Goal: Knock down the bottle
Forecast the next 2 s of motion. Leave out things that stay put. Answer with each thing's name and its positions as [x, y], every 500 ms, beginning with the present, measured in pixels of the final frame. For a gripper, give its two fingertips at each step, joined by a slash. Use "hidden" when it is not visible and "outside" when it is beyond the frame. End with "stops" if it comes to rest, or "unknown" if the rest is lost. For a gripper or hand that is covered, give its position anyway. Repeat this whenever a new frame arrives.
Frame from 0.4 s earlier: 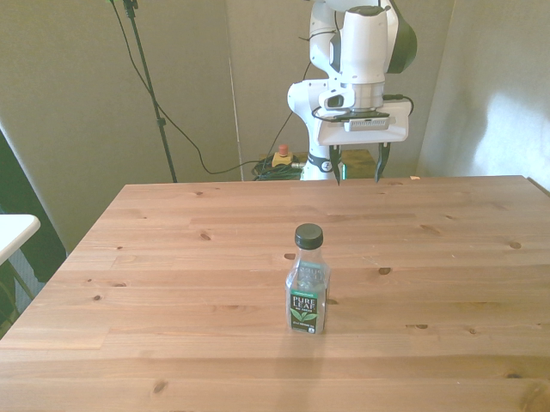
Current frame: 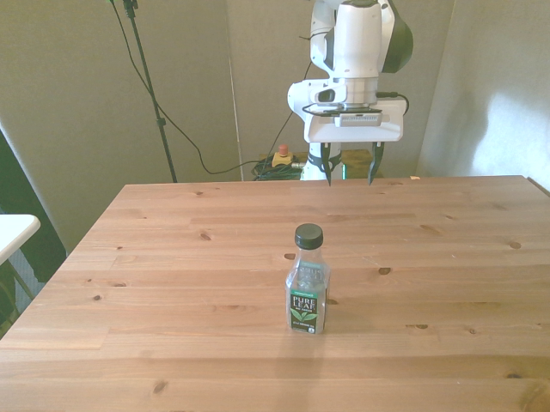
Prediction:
robot gripper: [330, 185]/[370, 185] [321, 202]/[352, 203] [315, 221]/[329, 224] [311, 230]/[320, 232] [307, 239]/[310, 240]

